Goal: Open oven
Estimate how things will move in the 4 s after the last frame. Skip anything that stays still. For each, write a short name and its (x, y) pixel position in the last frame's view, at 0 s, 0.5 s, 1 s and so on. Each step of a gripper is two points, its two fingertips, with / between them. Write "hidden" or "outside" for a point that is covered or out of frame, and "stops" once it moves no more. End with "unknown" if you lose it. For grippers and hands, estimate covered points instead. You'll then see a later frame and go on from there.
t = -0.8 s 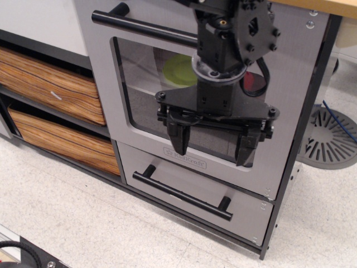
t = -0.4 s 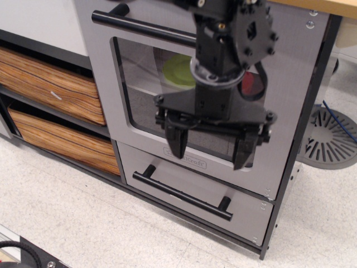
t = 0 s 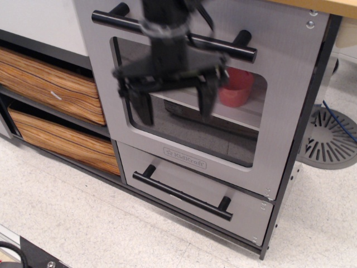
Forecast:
gray oven door with black handle: (196, 90) (196, 90) (194, 91) (190, 92) (186, 94) (178, 98) (172, 105) (168, 112) (165, 121)
black robot gripper: (148, 125)/(205, 117) (139, 83)/(186, 61) (131, 61)/(172, 30) (126, 67)/(165, 37) (120, 73)/(158, 44) (104, 45)/(155, 23) outside outside (115, 62)/(170, 52)

